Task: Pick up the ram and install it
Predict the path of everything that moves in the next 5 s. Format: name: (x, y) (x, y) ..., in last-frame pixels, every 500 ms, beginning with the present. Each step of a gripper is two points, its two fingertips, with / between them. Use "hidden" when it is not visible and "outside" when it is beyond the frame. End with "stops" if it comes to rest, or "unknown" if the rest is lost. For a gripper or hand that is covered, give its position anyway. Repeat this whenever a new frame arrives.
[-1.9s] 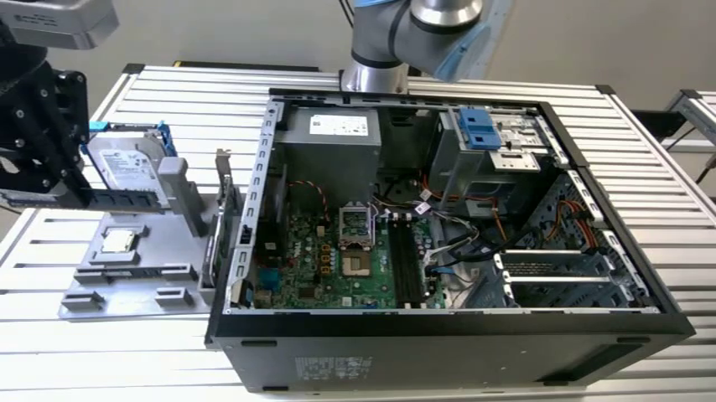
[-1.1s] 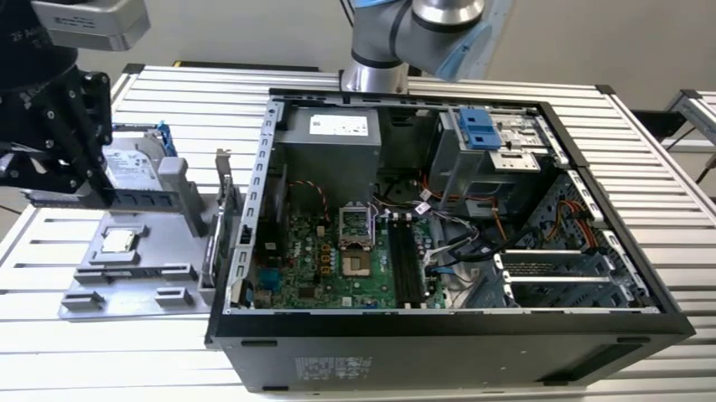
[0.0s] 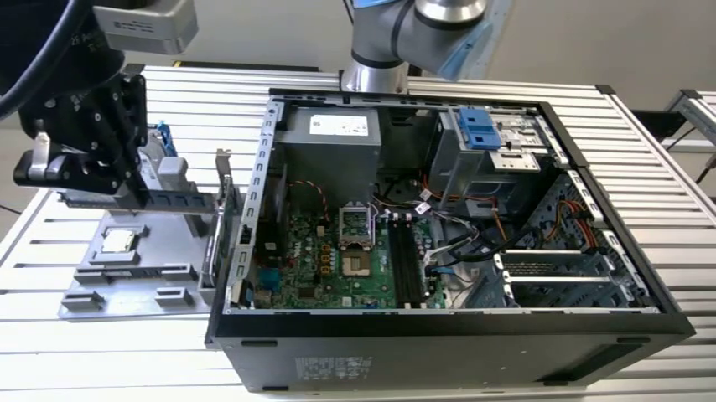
RAM stick: (139, 201) (151, 202) (163, 203) (173, 204) (184, 204) (199, 205) (213, 205) (228, 206) (242, 206) (256, 207) (270, 208)
gripper: (137, 204)/(137, 204) (149, 205)/(149, 205) (159, 206)/(159, 206) (172, 207)/(172, 207) (185, 208)/(185, 208) (198, 208)/(198, 208) (213, 209)/(213, 209) (228, 210)/(228, 210) (245, 210)/(245, 210) (261, 211)/(261, 211) (278, 211)/(278, 211)

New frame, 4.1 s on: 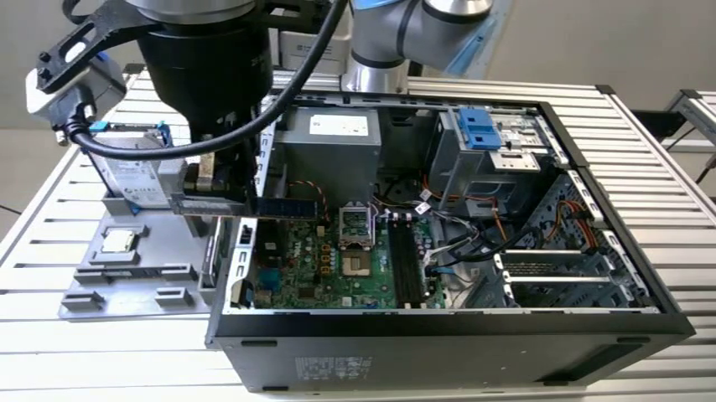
RAM stick: (245, 207) (259, 207) (273, 208) (287, 208) (301, 209) (316, 209) (331, 209) (345, 210) (360, 210) (378, 210) (397, 211)
gripper: (248, 210)/(248, 210) (265, 211)/(265, 211) (281, 211)/(281, 211) (295, 212)/(295, 212) (306, 212)/(306, 212) (319, 213)/(319, 213) (333, 214)/(333, 214) (348, 214)/(348, 214) (362, 214)/(362, 214) (376, 215)/(376, 215) (390, 215)/(390, 215)

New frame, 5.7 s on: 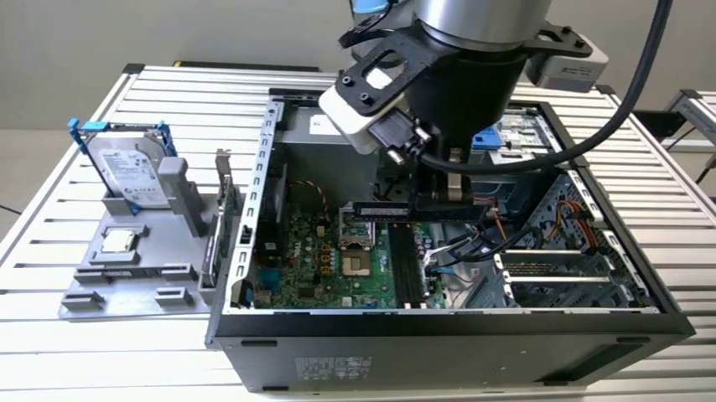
RAM stick: (422, 211) (436, 211) (450, 211) (458, 211) (462, 211) (466, 211) (471, 211) stops
gripper: (418, 216)/(418, 216) (432, 216)/(432, 216) (444, 216)/(444, 216) (456, 216)/(456, 216) (465, 216)/(465, 216) stops

